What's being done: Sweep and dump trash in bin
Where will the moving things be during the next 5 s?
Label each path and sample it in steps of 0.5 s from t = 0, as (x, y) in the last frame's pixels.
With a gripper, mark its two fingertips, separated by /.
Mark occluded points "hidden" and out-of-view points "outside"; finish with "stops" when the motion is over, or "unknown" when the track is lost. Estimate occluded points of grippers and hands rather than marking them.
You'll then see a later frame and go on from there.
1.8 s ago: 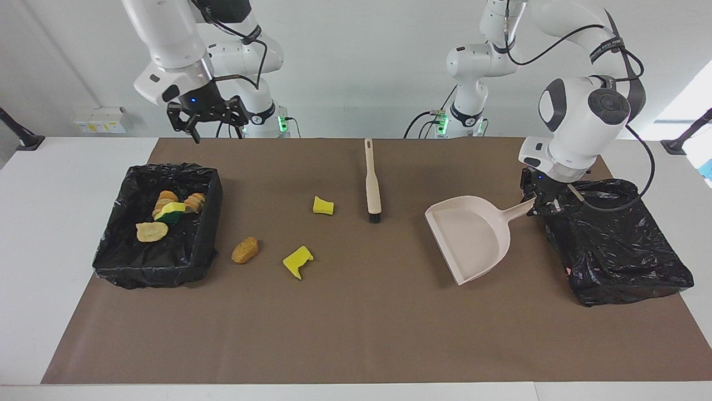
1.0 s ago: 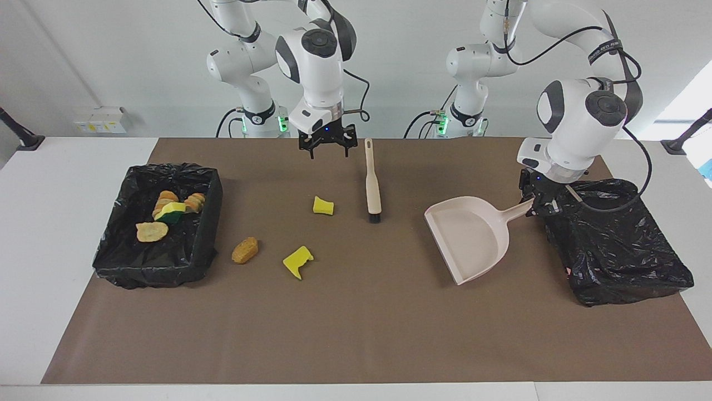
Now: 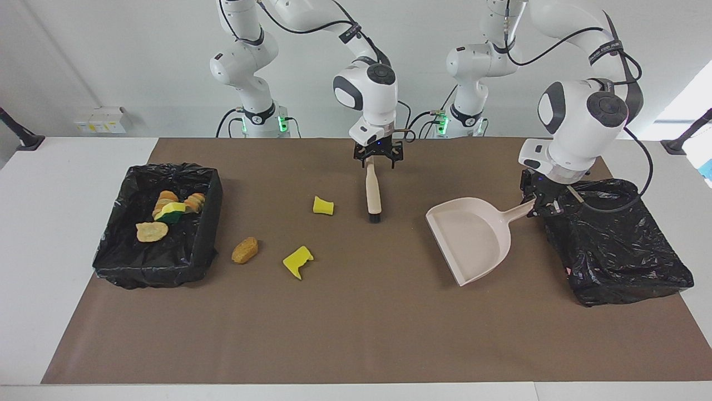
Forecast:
beige hand brush: (373, 185) (373, 185) (373, 185) (373, 185) (373, 185) (372, 185) (359, 184) (300, 194) (245, 220) (239, 238) (276, 238)
beige dustpan: (472, 236) (472, 236) (472, 236) (472, 236) (471, 236) (471, 236) (469, 236) (440, 233) (402, 225) (393, 222) (394, 222)
brown bread roll: (245, 250) (245, 250) (245, 250) (245, 250) (245, 250) (245, 250) (245, 250) (245, 250) (245, 250) (256, 248) (288, 243)
robot's left gripper: (525, 207)/(531, 216) (525, 207)/(531, 216) (525, 207)/(531, 216) (524, 207)/(531, 216) (524, 206)/(530, 216) (524, 206)/(530, 216) (524, 207)/(530, 216) (493, 207)/(498, 216) (446, 198)/(449, 207) (439, 196)/(443, 204) (440, 196)/(444, 204)
robot's right gripper: (365, 166)/(392, 167) (358, 159)/(384, 160) (358, 154)/(379, 155) (360, 156)/(379, 157) (361, 157)/(376, 158) (364, 159)/(375, 160) (357, 154)/(365, 155) (307, 157)/(316, 158) (242, 185)/(251, 187) (235, 206)/(243, 207) (269, 204)/(277, 204)

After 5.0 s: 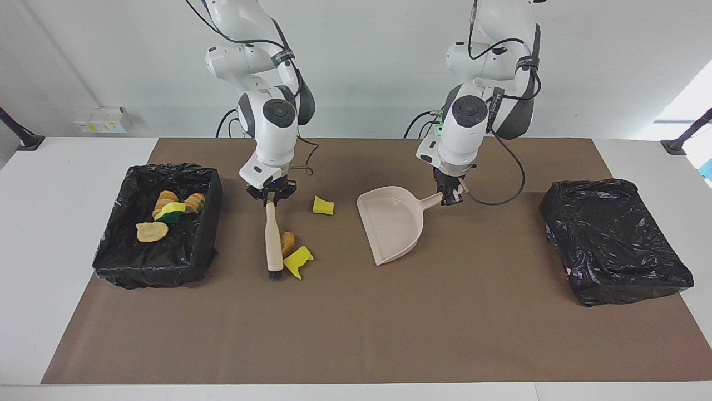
beige hand brush: (274, 238) (322, 225) (365, 205) (379, 195) (355, 198) (317, 206) (284, 213) (295, 203) (316, 190) (359, 195) (378, 190)
brown bread roll: (286, 244) (335, 229) (383, 205) (395, 203) (383, 213) (381, 216) (384, 215) (385, 215) (386, 214) (396, 211) (403, 207)
notched yellow sponge piece: (297, 262) (348, 252) (400, 226) (408, 223) (397, 233) (397, 235) (400, 234) (401, 233) (402, 233) (409, 233) (410, 232)
small yellow sponge piece: (323, 206) (323, 206) (323, 206) (323, 206) (323, 206) (323, 206) (323, 206) (323, 206) (327, 207) (374, 217) (394, 217)
robot's right gripper: (267, 205)/(275, 204) (310, 193)/(318, 192) (347, 177)/(354, 174) (362, 166)/(369, 163) (334, 166)/(342, 163) (308, 171)/(317, 172) (292, 181)/(300, 183) (315, 164)/(322, 167) (327, 159)/(334, 161) (353, 167)/(361, 168) (386, 157)/(394, 155)

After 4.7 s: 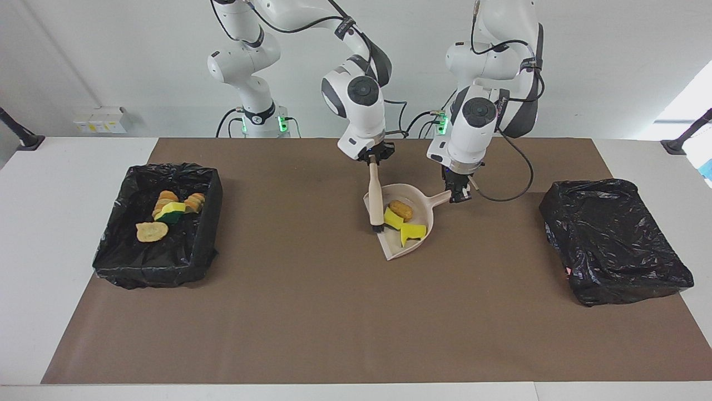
beige hand brush: (376, 196) (380, 187) (376, 177) (363, 165) (360, 156) (359, 154) (375, 156) (389, 159) stops
beige dustpan: (402, 218) (400, 219) (399, 220) (402, 227) (412, 236) (419, 241) (499, 239) (566, 233) (623, 206) (648, 200) (656, 205)
brown bread roll: (402, 209) (404, 206) (405, 205) (406, 210) (413, 218) (418, 223) (492, 218) (556, 212) (618, 189) (638, 186) (597, 215)
notched yellow sponge piece: (413, 233) (408, 232) (404, 232) (410, 239) (426, 248) (435, 252) (517, 251) (584, 248) (635, 223) (650, 221) (640, 238)
small yellow sponge piece: (393, 219) (395, 216) (388, 216) (388, 224) (398, 233) (405, 239) (483, 235) (549, 227) (605, 204) (625, 200) (607, 232)
robot's left gripper: (448, 194)/(452, 202) (448, 194)/(453, 202) (444, 195)/(449, 203) (444, 196)/(450, 204) (448, 199)/(455, 206) (473, 203)/(482, 209) (539, 195)/(550, 202) (619, 184)/(630, 192) (681, 161)/(691, 170) outside outside
robot's right gripper: (369, 164)/(377, 163) (387, 155)/(395, 154) (366, 142)/(374, 141) (354, 132)/(363, 132) (356, 122)/(364, 122) (355, 122)/(363, 122) (372, 126)/(380, 126) (387, 133)/(395, 133) (380, 137)/(395, 137) (362, 132)/(390, 132) (328, 132)/(359, 128)

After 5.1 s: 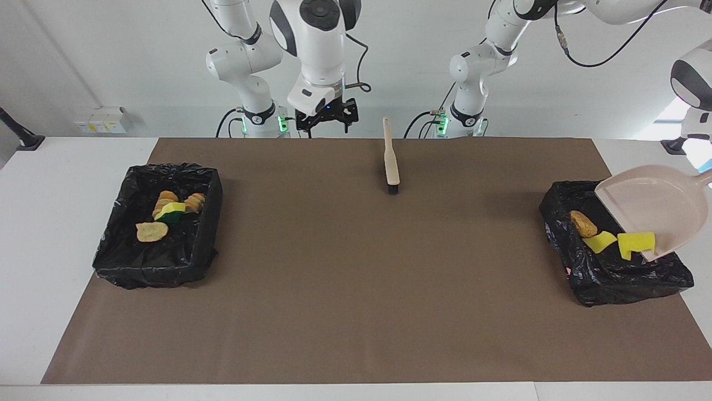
beige dustpan: (657, 206) (664, 204) (645, 189) (579, 208) (486, 232) (433, 246) (395, 255) (379, 259) stops
notched yellow sponge piece: (636, 243) (633, 249) (636, 262) stops
robot's left gripper: outside outside outside (621, 152)/(635, 159) (502, 171)/(515, 175) (436, 186)/(448, 189) (390, 204)/(400, 207) (385, 206)/(395, 208) (379, 204)/(400, 207) (414, 207)/(446, 207) (477, 196)/(510, 195)
robot's right gripper: (314, 135)/(347, 131) (246, 147)/(283, 140) (208, 153)/(245, 144) (186, 156)/(225, 150) (170, 160)/(210, 155) (142, 153)/(184, 151) (148, 138)/(190, 137) stops

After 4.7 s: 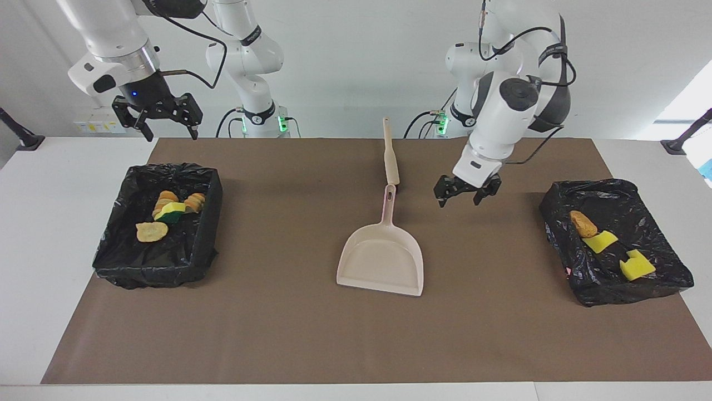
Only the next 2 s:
robot's left gripper: (441, 205)/(473, 203) (497, 191)/(531, 190) (527, 151)/(564, 151) (534, 125)/(572, 124) (538, 131)/(576, 130)

